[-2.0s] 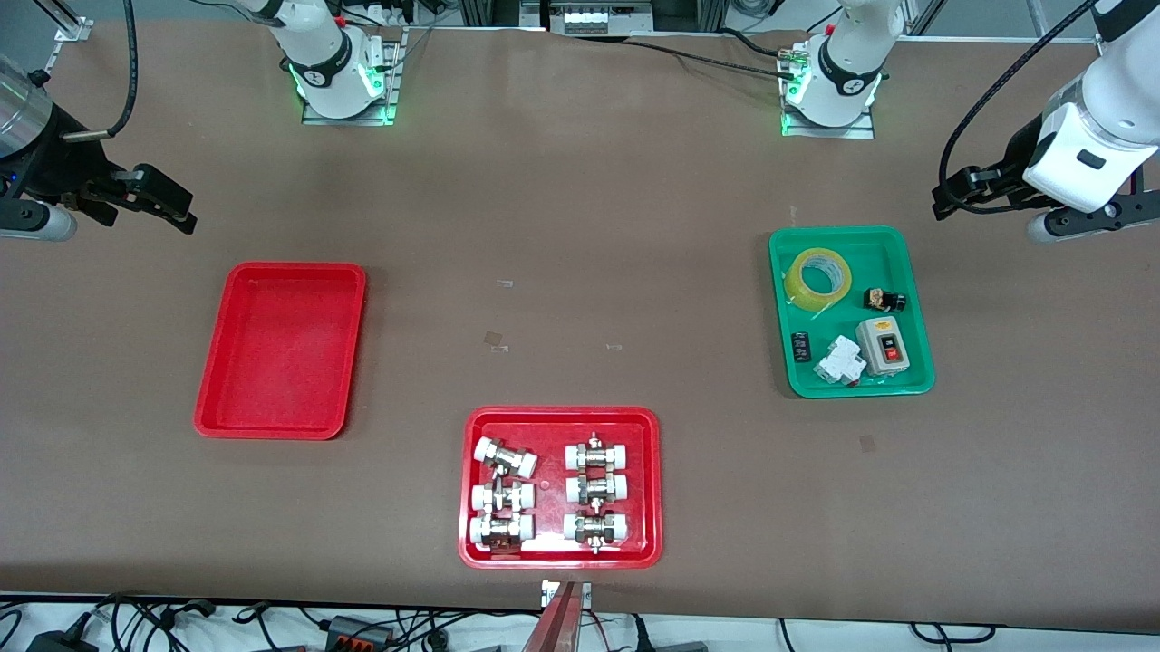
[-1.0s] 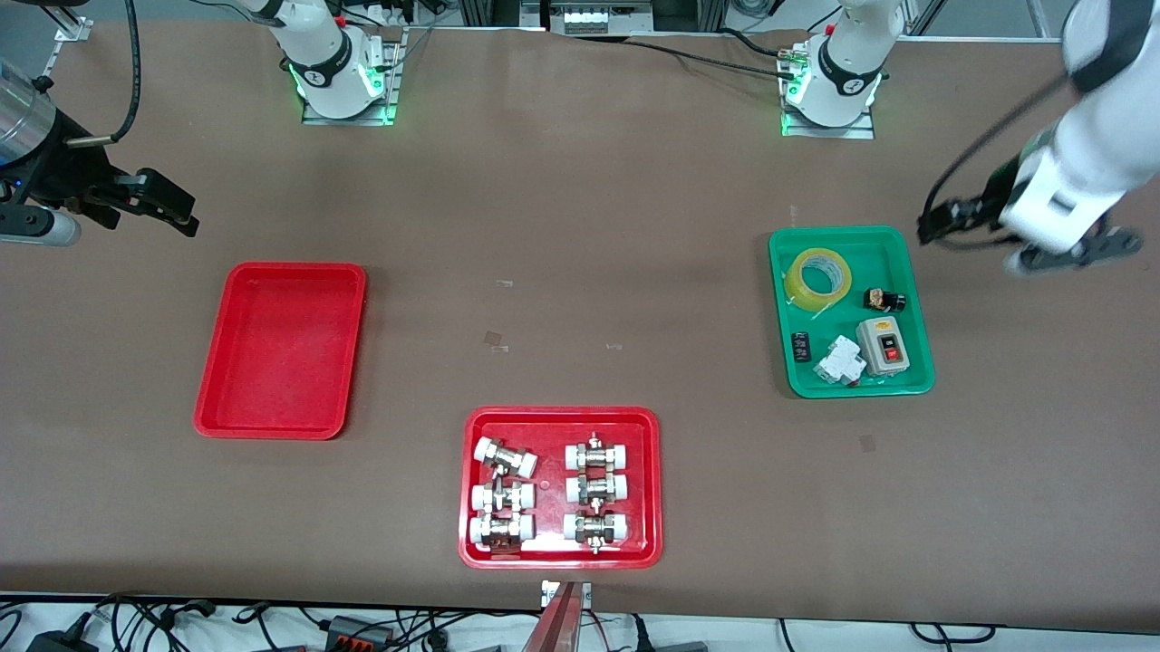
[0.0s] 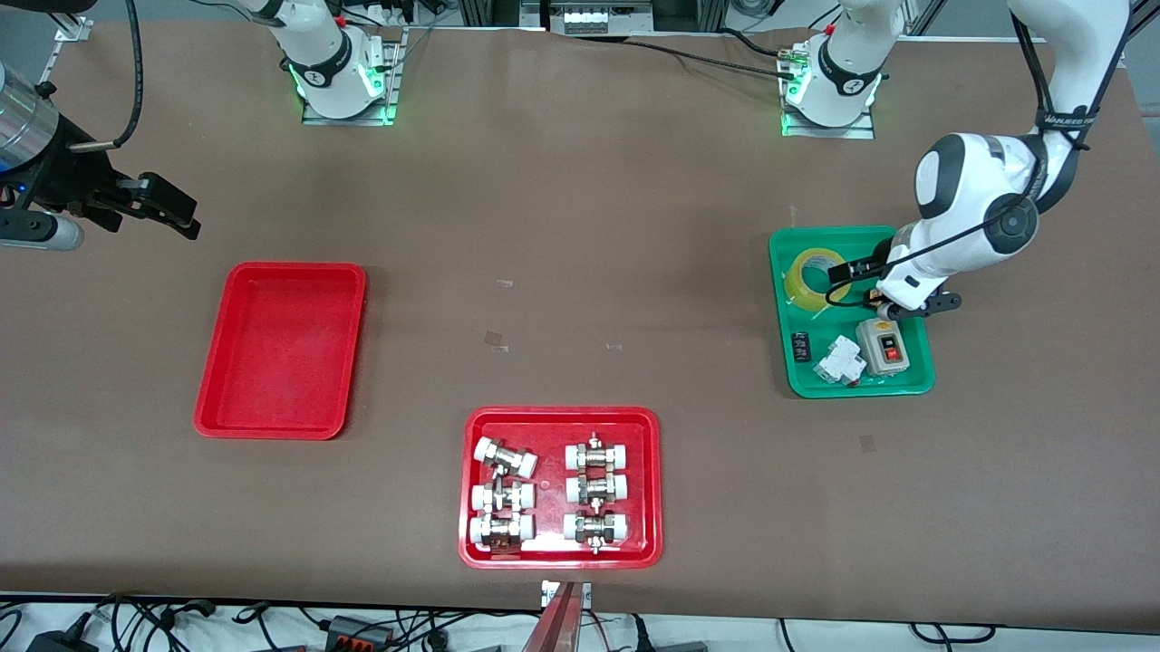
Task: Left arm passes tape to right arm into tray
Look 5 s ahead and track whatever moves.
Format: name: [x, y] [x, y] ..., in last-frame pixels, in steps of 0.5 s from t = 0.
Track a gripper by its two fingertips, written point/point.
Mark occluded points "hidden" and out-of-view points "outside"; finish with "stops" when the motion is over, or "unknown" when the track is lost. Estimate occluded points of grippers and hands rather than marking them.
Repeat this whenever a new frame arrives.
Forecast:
yellow tape roll: [817, 279] [817, 279] [817, 279] [819, 280] [829, 275] [873, 236] [856, 225] [742, 258] [594, 299] [521, 304] [508, 322]
robot's left gripper: [832, 279]/[876, 270] [829, 281]/[872, 275] [830, 279]/[859, 275] [839, 278]/[849, 277] [849, 273]/[859, 271] [895, 238]/[907, 236] [896, 205]/[909, 204] [765, 253]/[777, 251] [603, 281]/[612, 273] [525, 277]/[527, 265] [512, 297]/[516, 285]
robot's right gripper: [121, 226]/[193, 233] [121, 226]/[193, 233] [120, 226]/[193, 233] [120, 226]/[193, 233] [120, 226]/[193, 233] [120, 226]/[193, 233] [120, 226]/[193, 233] [120, 226]/[192, 233] [120, 226]/[192, 233] [133, 223]/[203, 230] [220, 220]/[276, 218]

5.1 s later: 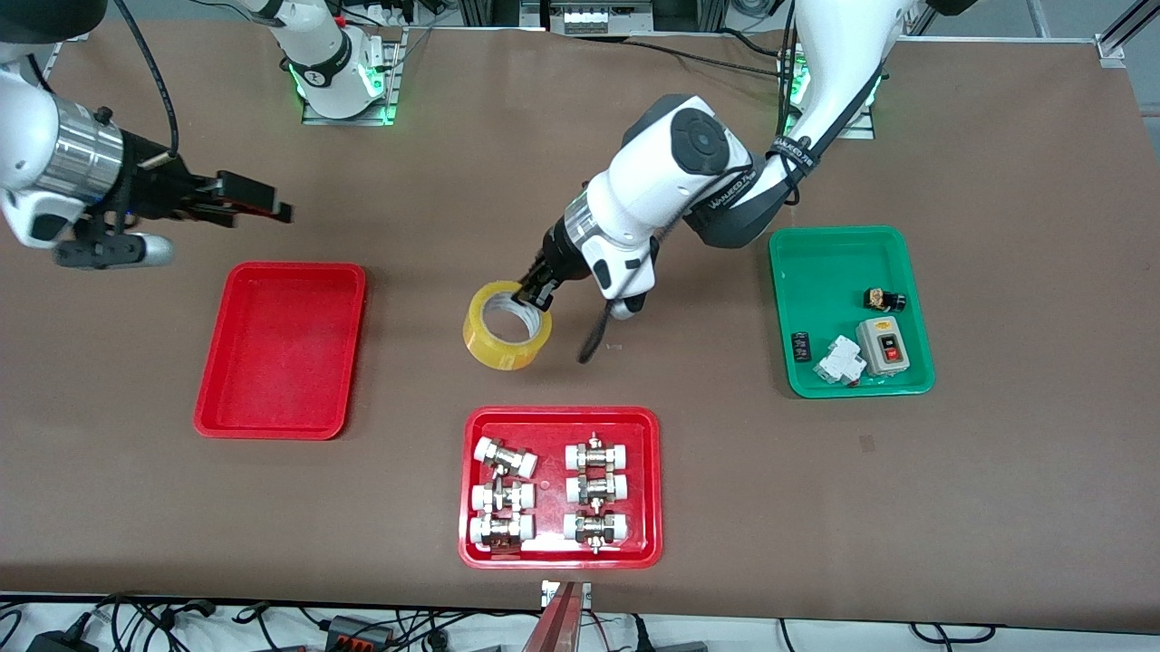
yellow tape roll: [507, 324] [507, 339] [504, 338] [501, 337] [498, 337] [498, 339] [499, 341] [500, 356] [487, 379] [425, 368] [311, 342]
robot's left gripper: [515, 301]/[520, 290] [527, 322]/[536, 316] [520, 326]/[529, 320] [514, 320]/[522, 313] [514, 320]/[522, 314] [515, 321]/[523, 315] [514, 323]/[523, 316] [509, 334]/[534, 321] [558, 372]/[597, 343] [658, 349]/[699, 309] [810, 262]/[874, 237]
robot's right gripper: [234, 221]/[287, 216] [345, 296]/[371, 287] [417, 355]/[447, 334] [457, 371]/[490, 345] [465, 371]/[493, 350] [472, 370]/[492, 353] [471, 371]/[492, 354] [470, 372]/[491, 356] [471, 373]/[491, 358] [399, 369]/[414, 359] [263, 334]/[270, 325]

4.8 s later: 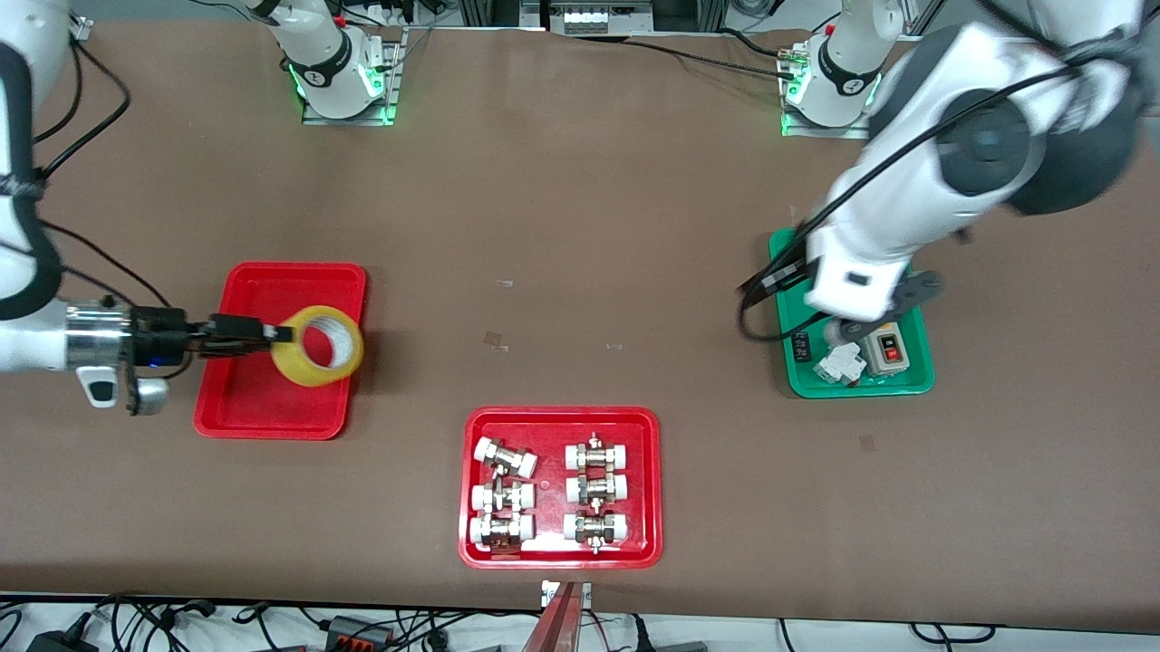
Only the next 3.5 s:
yellow tape roll: [317, 346] [297, 333] [284, 334] [282, 341] stops
robot's left gripper: [750, 294]/[806, 263] [912, 249]/[981, 233] [882, 227]/[952, 212] [904, 231]/[977, 219] [850, 226]/[922, 213] [934, 241]/[1008, 233] [924, 219]/[997, 213] [930, 218]/[1003, 210]
robot's right gripper: [288, 344]/[297, 335] [259, 325]/[264, 313] [259, 337]/[268, 320] [245, 366]/[270, 331] [188, 364]/[234, 332] [155, 266]/[221, 255] [163, 215]/[232, 210] [127, 214]/[200, 212]

